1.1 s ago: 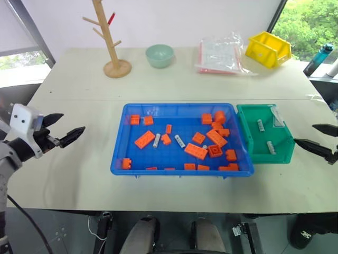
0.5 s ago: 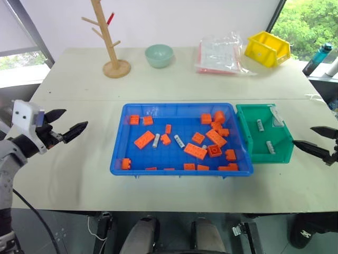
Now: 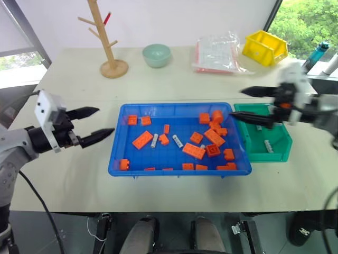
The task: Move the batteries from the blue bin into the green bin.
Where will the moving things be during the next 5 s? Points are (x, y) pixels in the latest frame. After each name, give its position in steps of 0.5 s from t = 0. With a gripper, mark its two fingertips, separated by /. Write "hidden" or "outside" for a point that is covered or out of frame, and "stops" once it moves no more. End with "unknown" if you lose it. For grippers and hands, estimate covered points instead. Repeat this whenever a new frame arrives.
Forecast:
white battery: (154, 141) (153, 141) (152, 141) (166, 138) (245, 119) (251, 126) hidden hidden hidden hidden hidden
white battery: (177, 141) (176, 141) (175, 141) (173, 141) (174, 141) (176, 141) (175, 141) (192, 129) (220, 107) (256, 113) (252, 137)
white battery: (268, 146) (267, 145) (265, 144) (263, 143) (264, 143) (267, 144) hidden hidden (271, 148) (267, 147) (260, 145)
left gripper: (100, 109)/(115, 129) (111, 124)/(121, 149) (113, 122)/(123, 147) (117, 119)/(128, 144) (132, 117)/(142, 141) (138, 113)/(148, 137) (135, 113)/(145, 137) (135, 114)/(145, 138) (139, 115)/(148, 140) (143, 117)/(151, 143) (149, 120)/(155, 146)
right gripper: (240, 92)/(229, 114) (152, 120)/(145, 141) (151, 129)/(145, 147) (167, 131)/(161, 144) (244, 116)/(235, 123) (248, 103)/(231, 117) (193, 115)/(183, 134) (198, 120)/(190, 134) (224, 104)/(218, 111) (254, 102)/(247, 109) (241, 101)/(229, 114)

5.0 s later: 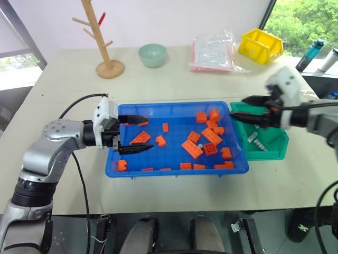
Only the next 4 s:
white battery: (252, 137) hidden hidden hidden hidden (254, 138) (255, 138) (257, 140) (258, 143)
white battery: (197, 150) hidden hidden (198, 151) (198, 151) (198, 151) (211, 141) (256, 111) (249, 132)
long orange brick: (192, 149) (193, 149) (188, 145) (167, 131) (157, 133) stops
square orange brick: (210, 149) (211, 150) hidden (211, 150) (212, 150) (213, 151) (214, 153) stops
left gripper: (149, 120)/(155, 146) (151, 129)/(156, 155) (151, 127)/(157, 153) (153, 123)/(158, 149) (152, 122)/(157, 148) (153, 122)/(158, 148) (152, 121)/(157, 148) (149, 123)/(154, 149) (135, 113)/(142, 138)
right gripper: (241, 101)/(229, 114) (193, 136)/(185, 156) (189, 137)/(182, 154) (178, 125)/(169, 137) (189, 128)/(180, 143) (199, 143)/(192, 156) (212, 138)/(204, 146) (262, 105)/(250, 112) (280, 105)/(263, 121)

